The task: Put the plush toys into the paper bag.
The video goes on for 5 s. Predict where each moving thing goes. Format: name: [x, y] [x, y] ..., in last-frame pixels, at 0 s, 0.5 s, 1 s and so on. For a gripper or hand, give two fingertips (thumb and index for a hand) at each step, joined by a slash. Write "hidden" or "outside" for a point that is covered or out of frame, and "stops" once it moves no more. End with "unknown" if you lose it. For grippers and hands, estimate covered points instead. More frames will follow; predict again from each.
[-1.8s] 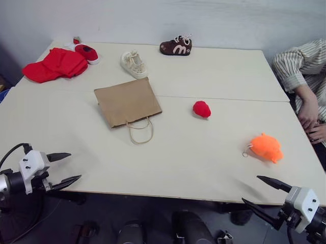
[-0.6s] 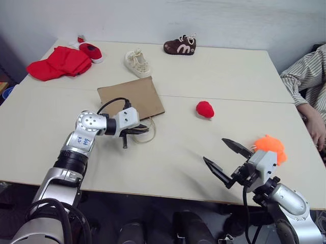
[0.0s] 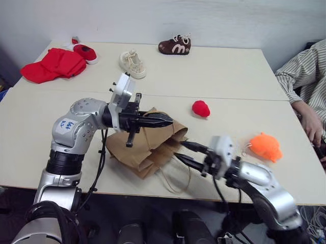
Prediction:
brown paper bag: [147, 143] [148, 141] [150, 140] [154, 138] [153, 137] [155, 135] [151, 134] [148, 133] [151, 134] [152, 132] [153, 131]
orange plush toy: [266, 148] [266, 148] [266, 148] [266, 148] [266, 148] [269, 149] [214, 144] [158, 139] stops
left gripper: [173, 120]/[173, 123] [174, 102]/[175, 104] [174, 95]/[174, 97] [176, 97]/[176, 99] [178, 101]/[179, 104] [178, 102]/[178, 105] [179, 96]/[180, 99] [180, 90]/[181, 93] [174, 84]/[175, 86] [170, 81]/[171, 83] [169, 80]/[170, 82]
right gripper: [174, 154]/[180, 142] [163, 153]/[166, 148] [161, 151]/[163, 147] [209, 151]/[222, 139] [276, 180]/[304, 173] [260, 152]/[275, 144] [205, 147]/[215, 139] [150, 141]/[155, 133] [171, 148]/[176, 129] [215, 147]/[229, 131] [219, 126]/[234, 115]
human hand on the left: [322, 130]/[318, 147] [325, 128]/[323, 141] [325, 127]/[324, 139] [325, 130]/[325, 141] [325, 125]/[324, 134] [325, 128]/[324, 137] [325, 126]/[324, 134] [325, 124]/[324, 132] [325, 124]/[325, 134] [324, 123]/[325, 139] [324, 124]/[323, 142]
human hand on the right: [324, 155]/[320, 161] [325, 154]/[322, 159] [325, 154]/[322, 158] outside [324, 154]/[321, 160] outside outside outside outside [325, 148]/[320, 153] [325, 149]/[320, 154]

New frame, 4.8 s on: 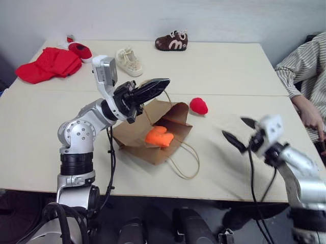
brown paper bag: [152, 131] [154, 131] [155, 131] [153, 130] [153, 126] [152, 128] [153, 125] [155, 123] [157, 119] [160, 118] [157, 118]
orange plush toy: [158, 137] [160, 137] [162, 137] [161, 136] [163, 133] [157, 135] [157, 134] [156, 132] [160, 126] [162, 125] [159, 123]
red plush toy: [202, 109] [207, 110] [209, 115] [193, 130] [168, 120] [166, 124] [167, 122] [167, 120] [171, 115] [172, 113] [167, 114]
left gripper: [169, 79]/[170, 81] [169, 81]/[169, 84] [168, 82]/[169, 85] [170, 81]/[171, 84] [171, 83]/[172, 85] [168, 77]/[169, 80] [166, 74]/[167, 77] [164, 71]/[165, 74] [158, 63]/[159, 66] [146, 75]/[148, 82] [127, 84]/[133, 97]
right gripper: [222, 131]/[240, 118] [215, 119]/[225, 112] [207, 114]/[210, 111] [192, 130]/[194, 126] [166, 123]/[170, 116] [169, 138]/[177, 121] [178, 135]/[184, 124] [187, 132]/[191, 126] [198, 112]/[200, 110] [201, 94]/[203, 90] [200, 120]/[204, 113]

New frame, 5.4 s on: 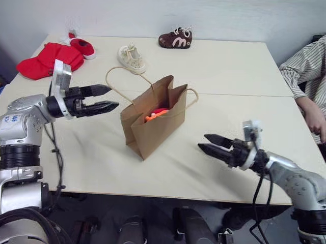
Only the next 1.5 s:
brown paper bag: [154, 117] [157, 117] [156, 115] [165, 118]
left gripper: [112, 88]/[119, 104] [128, 118]/[138, 137] [139, 114]/[154, 128] [145, 122]/[150, 125]
right gripper: [198, 145]/[204, 135] [160, 137]/[161, 135] [147, 135]/[149, 133] [187, 152]/[188, 150]

